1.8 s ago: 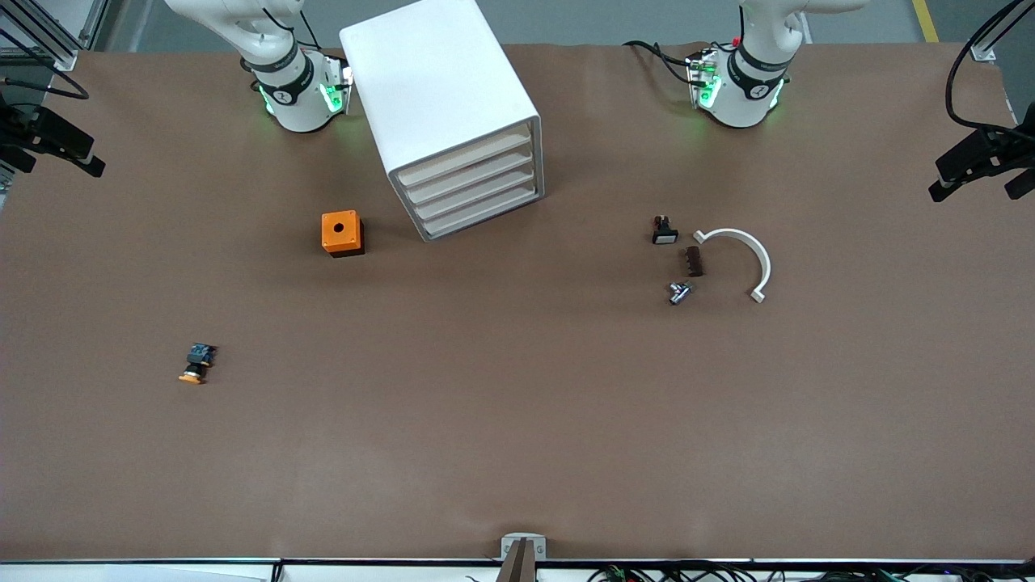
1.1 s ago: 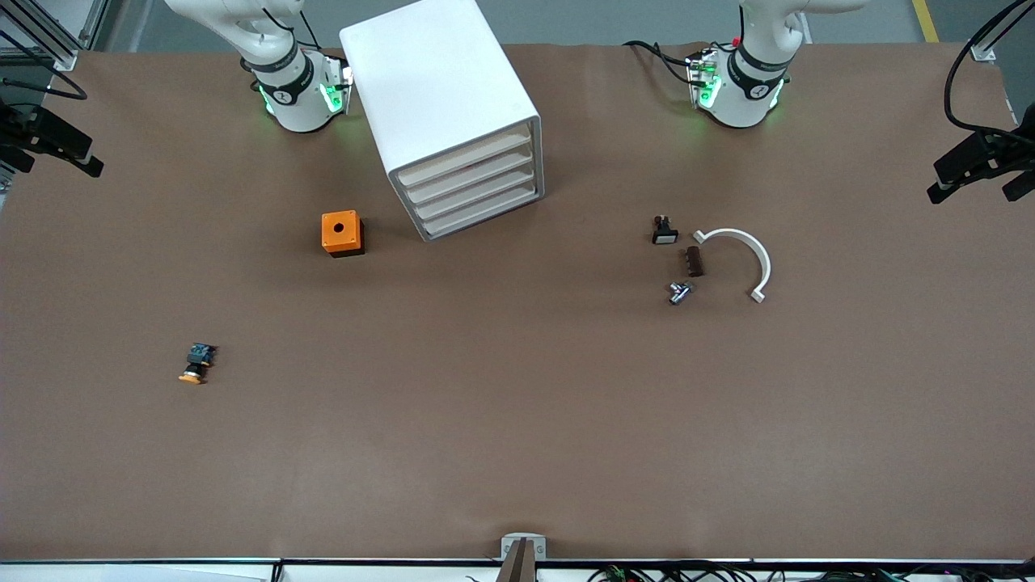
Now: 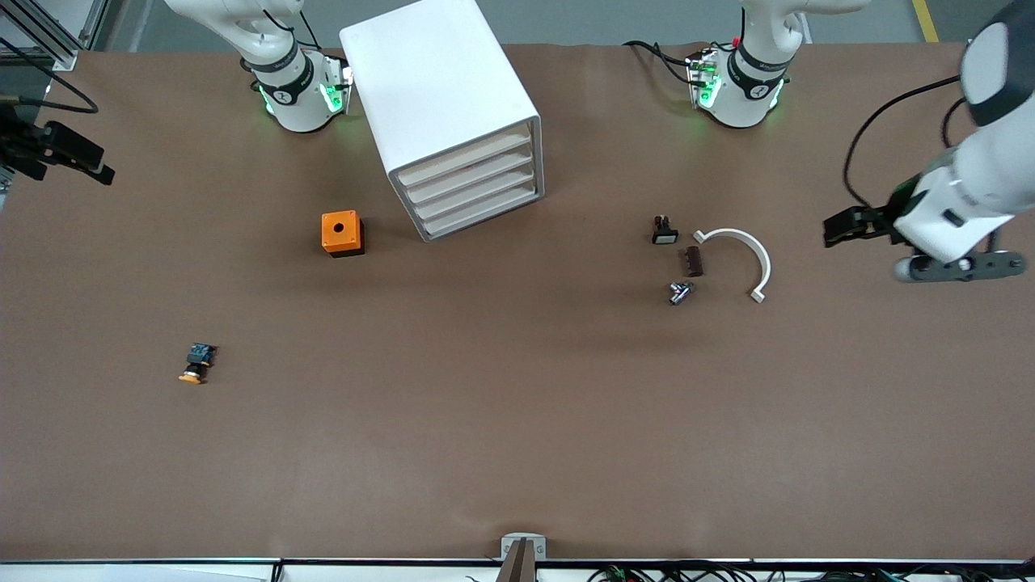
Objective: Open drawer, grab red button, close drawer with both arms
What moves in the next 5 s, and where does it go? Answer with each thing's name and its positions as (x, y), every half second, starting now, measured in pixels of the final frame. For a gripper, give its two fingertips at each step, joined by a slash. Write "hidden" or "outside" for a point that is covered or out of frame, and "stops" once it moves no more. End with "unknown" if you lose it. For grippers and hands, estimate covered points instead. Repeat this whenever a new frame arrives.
robot's left gripper: (830, 241)/(890, 238) (726, 244)/(782, 229) (643, 247)/(690, 221) (589, 263)/(620, 227) (570, 262)/(585, 218) (551, 253)/(553, 212) (535, 223)/(535, 189) (519, 198)/(520, 178) (515, 183)/(516, 164) (510, 166)/(510, 148) (505, 150)/(505, 142)
robot's right gripper: (46, 175)/(110, 179) (80, 209)/(140, 211) (92, 237)/(149, 238) (93, 236)/(149, 241) (132, 222)/(186, 236) (193, 204)/(244, 227) (254, 189)/(302, 218) (311, 177)/(354, 211) (372, 160)/(410, 196) (414, 156)/(447, 196) (442, 159)/(472, 200)

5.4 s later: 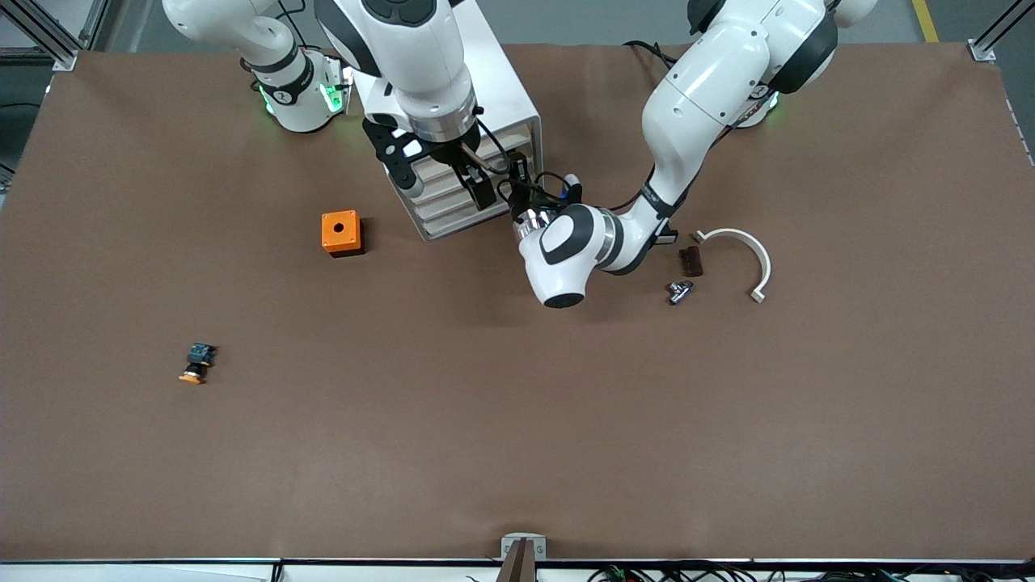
white drawer: (453, 124) (460, 145) (467, 165) (477, 188) (485, 202) stops
red push button: hidden hidden (488, 183) (500, 202) (509, 217) (511, 222) stops
robot's left gripper: (507, 150)/(506, 147) (510, 156)/(510, 154) (519, 176)/(519, 174) (533, 199)/(533, 196) (543, 213)/(543, 210) (546, 219)/(546, 212) (549, 251)/(558, 219) (557, 282)/(578, 242) (560, 293)/(590, 256) (577, 308)/(615, 278) (557, 314)/(602, 292)
robot's right gripper: (455, 164)/(483, 205) (464, 167)/(491, 208) (469, 169)/(495, 210) (485, 171)/(512, 211) (506, 175)/(533, 212) (510, 184)/(539, 219) (512, 189)/(541, 223) (508, 196)/(537, 229) (506, 202)/(533, 234) (507, 206)/(530, 233) (511, 216)/(523, 230)

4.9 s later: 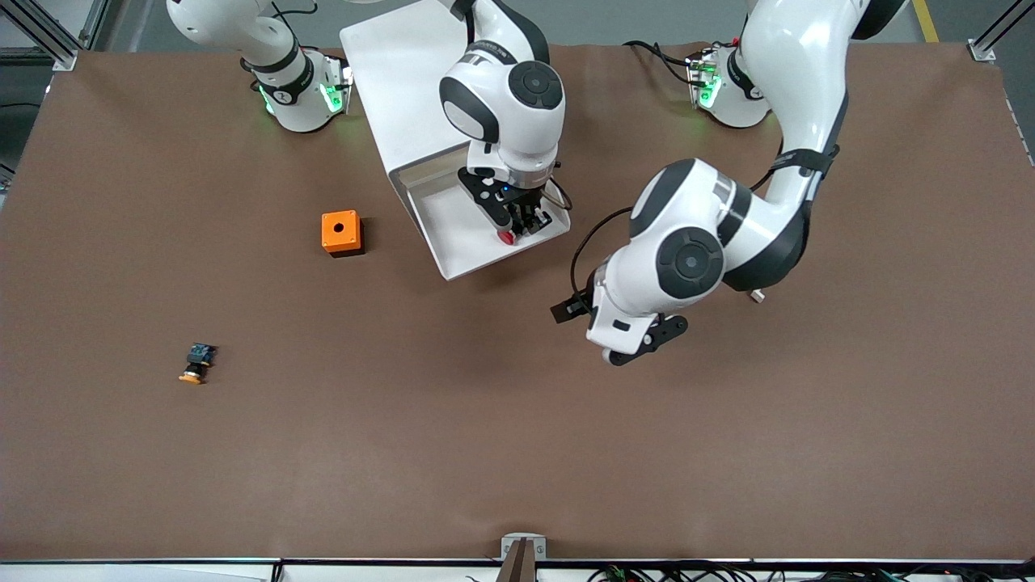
white drawer: (487, 207) (487, 207) (487, 207) (487, 207) (487, 207) (487, 207) (487, 207) (486, 206) (479, 194) (468, 169) (457, 138)
red push button: (514, 228) (515, 228) (516, 229) (489, 238) (420, 274) (354, 305) (293, 327) (252, 343) (251, 355) (248, 363) (246, 368)
robot's left gripper: (563, 310)/(608, 287) (559, 334)/(600, 307) (547, 346)/(586, 320) (545, 343)/(584, 318) (545, 339)/(585, 316) (528, 324)/(570, 303) (508, 300)/(549, 281) (504, 277)/(544, 259) (489, 255)/(531, 237) (472, 225)/(513, 209) (457, 201)/(498, 187)
robot's right gripper: (511, 215)/(524, 231) (512, 216)/(524, 230) (515, 219)/(528, 232) (488, 226)/(502, 240) (420, 257)/(437, 270) (345, 290)/(364, 300) (284, 312)/(304, 319) (244, 331)/(263, 337) (243, 343)/(260, 349) (239, 353)/(256, 358) (237, 360)/(253, 365)

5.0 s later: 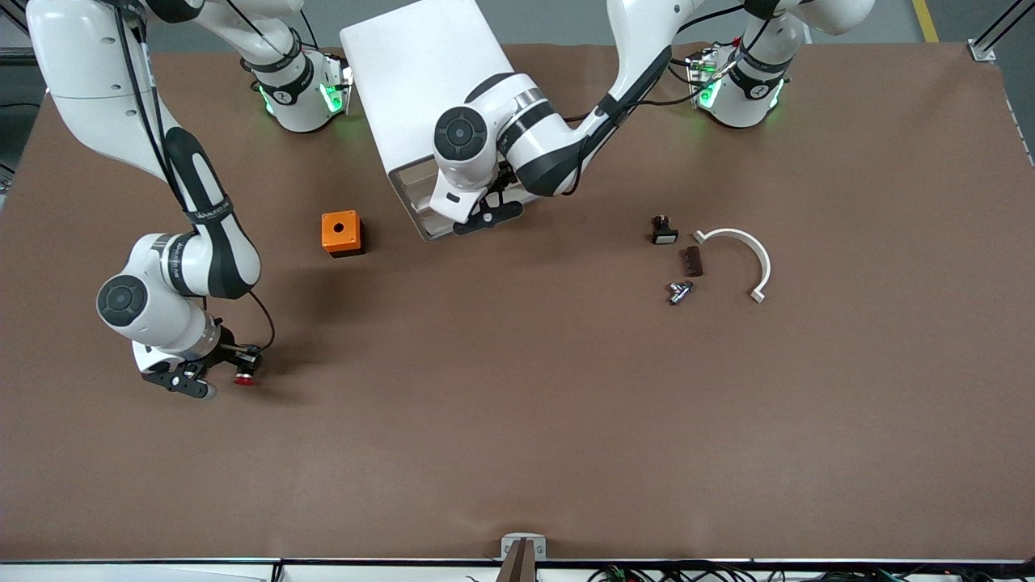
robot's left gripper: (456, 200)/(498, 186) (453, 193)/(494, 179) (454, 196)/(495, 182) (464, 224)/(507, 206) (474, 234)/(517, 213) (533, 237)/(582, 217) (628, 231)/(685, 222) (732, 228)/(792, 228) (827, 214)/(887, 216) (888, 243)/(951, 239) (943, 252)/(1009, 244)
robot's right gripper: (237, 360)/(253, 366) (237, 362)/(253, 368) (236, 361)/(254, 367) (223, 358)/(261, 370) (218, 354)/(258, 365) (187, 321)/(232, 330) (152, 276)/(204, 284) (124, 260)/(180, 266) (97, 256)/(156, 262) (97, 240)/(156, 248) (74, 225)/(134, 233)

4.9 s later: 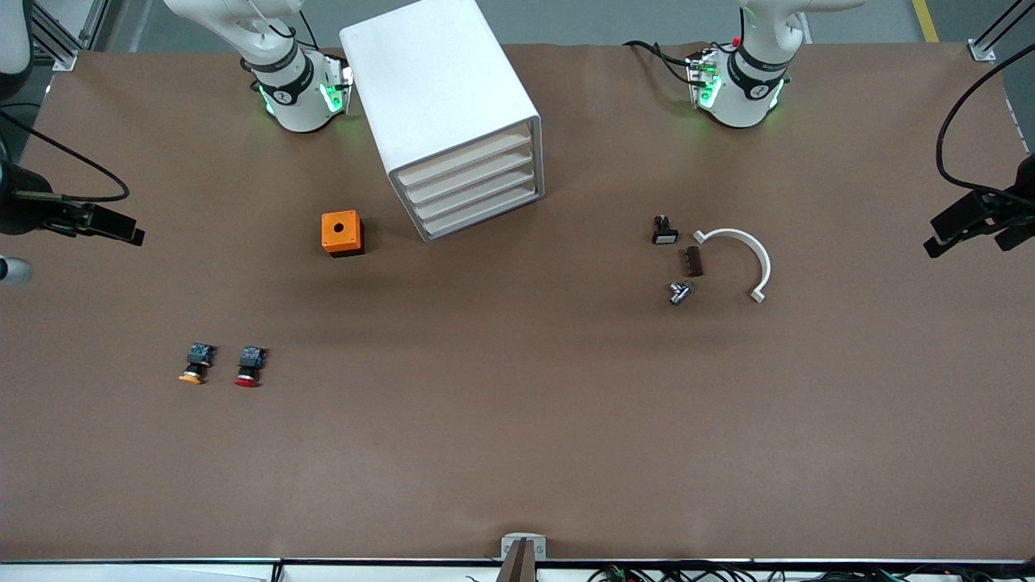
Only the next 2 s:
robot's left gripper: (930, 252)/(996, 245) (973, 237)/outside (990, 235)/outside (992, 247)/outside (988, 245)/outside
robot's right gripper: (80, 231)/(140, 239) (57, 195)/(120, 203) (51, 168)/(113, 176) stops

